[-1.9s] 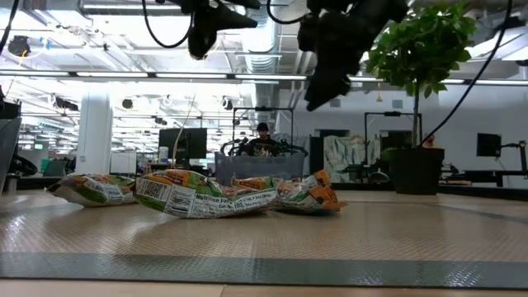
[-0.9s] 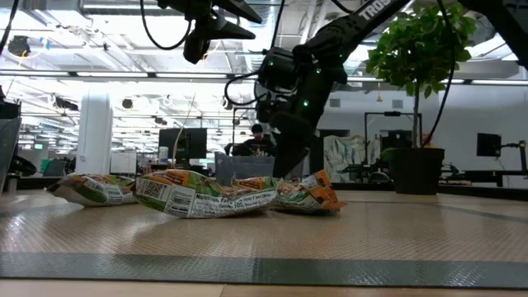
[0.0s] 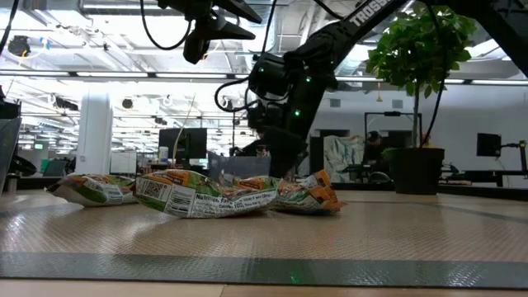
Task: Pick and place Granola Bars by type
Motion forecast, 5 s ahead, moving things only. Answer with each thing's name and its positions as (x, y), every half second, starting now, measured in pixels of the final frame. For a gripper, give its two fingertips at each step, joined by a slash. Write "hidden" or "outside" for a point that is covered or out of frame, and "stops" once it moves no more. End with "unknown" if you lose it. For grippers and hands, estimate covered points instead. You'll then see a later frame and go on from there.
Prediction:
blue granola bar: hidden hidden (398, 23) (452, 26) hidden hidden hidden hidden hidden hidden hidden
robot's left gripper: (254, 35)/(259, 22) (256, 22)/(257, 6) (240, 16)/outside (239, 3)/outside (239, 3)/outside (238, 4)/outside (222, 36)/(218, 20) (214, 52)/(215, 37) (158, 95)/(164, 84) (133, 169)/(145, 164) (118, 194)/(129, 192)
robot's right gripper: (269, 185)/(271, 184) (303, 145)/(304, 147) (387, 39)/(388, 45) outside outside outside outside/(351, 7) (422, 20)/(417, 35) (443, 64)/(429, 77) (419, 53)/(407, 66) (419, 45)/(406, 59)

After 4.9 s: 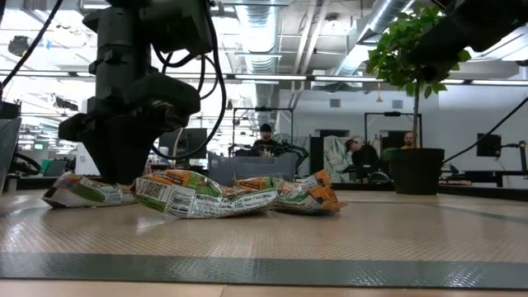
green granola bar: (93, 192) (94, 146) (38, 61) hidden hidden hidden hidden hidden hidden hidden hidden
green granola bar: (203, 196) (203, 196) (203, 196) (203, 196) (203, 196) (203, 196) (200, 196) (184, 177) (150, 127) (116, 77) (96, 47)
robot's left gripper: (117, 194)/(129, 192) (125, 170)/(125, 169) (55, 27)/(55, 27) outside outside (97, 69)/(101, 51) (168, 150)/(170, 137) (188, 204)/(191, 197) (193, 199)/(193, 198) (143, 143)/(143, 143) outside
robot's right gripper: (419, 45)/(406, 59) (419, 46)/(406, 59) (439, 24)/(419, 39) (409, 21)/(392, 33) (407, 19)/(390, 31) (411, 32)/(395, 45) (405, 80)/(397, 90) stops

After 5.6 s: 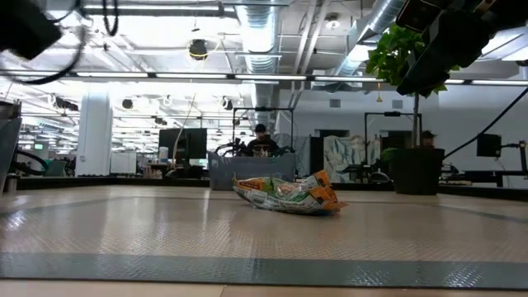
blue granola bar: (289, 196) (289, 196) (289, 196) (289, 196) (290, 196) (290, 196) (289, 192) (275, 168) (228, 133) (48, 58) hidden
robot's left gripper: outside outside (23, 71)/(41, 44) (225, 77)/(229, 60) (253, 146)/(250, 140) (266, 160)/(260, 159) (276, 182)/(270, 184) (266, 177)/(266, 177) (217, 116)/(217, 116) (22, 39)/(22, 39) outside
robot's right gripper: (408, 82)/(399, 92) (407, 82)/(399, 92) (407, 82)/(399, 92) (407, 81)/(398, 91) (413, 75)/(400, 84) (413, 69)/(399, 78) (412, 70)/(399, 80) (410, 67)/(397, 77) (387, 27)/(375, 39) (388, 4)/(374, 17) outside/(376, 8)

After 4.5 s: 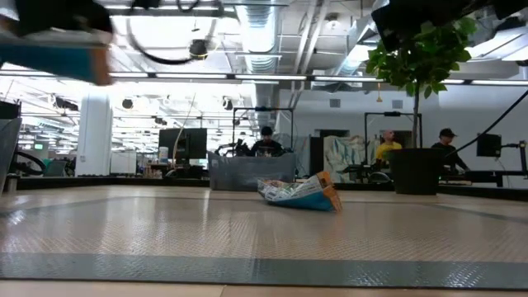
blue granola bar: (300, 193) (300, 193) (300, 193) (300, 193) (300, 193) (300, 193) (300, 193) (271, 150) (241, 107) (185, 68) (56, 51)
robot's left gripper: (22, 39)/(22, 39) outside outside (150, 43)/(153, 24) (235, 129)/(228, 125) (271, 162)/(255, 168) (282, 177)/(262, 183) (278, 195)/(266, 201) (268, 157)/(267, 157) (169, 55)/(168, 51) outside
robot's right gripper: (388, 4)/(374, 17) outside/(376, 8) outside/(377, 10) (397, 10)/(381, 24) (389, 15)/(376, 30) (379, 27)/(371, 41) (384, 41)/(375, 54) (385, 44)/(377, 57) (385, 44)/(377, 57) (379, 49)/(371, 59) (379, 53)/(371, 63)

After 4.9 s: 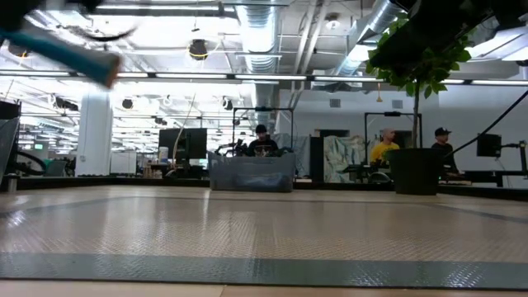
robot's left gripper: outside outside outside outside (205, 32)/outside (247, 19)/outside (259, 10)/outside outside (157, 44)/(138, 16) (100, 39)/(68, 16) (131, 63)/(117, 48)
robot's right gripper: (379, 53)/(371, 63) (379, 53)/(371, 63) (379, 53)/(371, 63) (383, 53)/(375, 62) (422, 39)/(411, 51) (434, 28)/(423, 41) (428, 64)/(419, 72) (420, 74)/(413, 83) stops

